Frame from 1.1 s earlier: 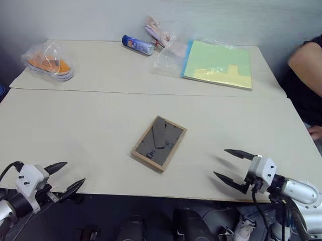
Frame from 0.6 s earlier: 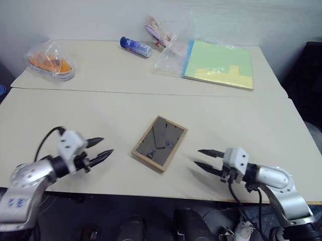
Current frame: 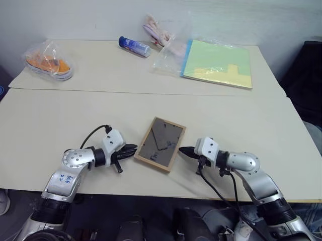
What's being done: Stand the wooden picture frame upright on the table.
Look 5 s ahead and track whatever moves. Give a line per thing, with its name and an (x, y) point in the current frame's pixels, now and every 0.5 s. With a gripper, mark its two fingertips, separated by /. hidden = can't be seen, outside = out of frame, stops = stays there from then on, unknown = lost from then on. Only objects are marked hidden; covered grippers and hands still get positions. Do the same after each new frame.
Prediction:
wooden picture frame: (160, 145) (162, 144) (164, 144) (165, 142) (166, 137) (163, 130) (165, 132) (164, 130) (166, 131) (172, 129) (179, 124)
left gripper: (137, 146)/(137, 149) (141, 149)/(140, 151) (143, 152)/(144, 152) (154, 154)/(156, 152) (164, 155)/(166, 152) (160, 152)/(163, 148) (160, 151)/(163, 148) (158, 147)/(160, 144) (159, 144)/(162, 141) (155, 141)/(158, 142) (136, 138)/(141, 150)
right gripper: (179, 148)/(179, 150) (181, 150)/(181, 151) (184, 154)/(184, 155) (183, 154)/(183, 156) (182, 148)/(181, 152) (179, 120)/(171, 137) (178, 125)/(173, 146) (185, 122)/(183, 145) (183, 121)/(183, 139) (182, 122)/(182, 132) (184, 127)/(183, 133)

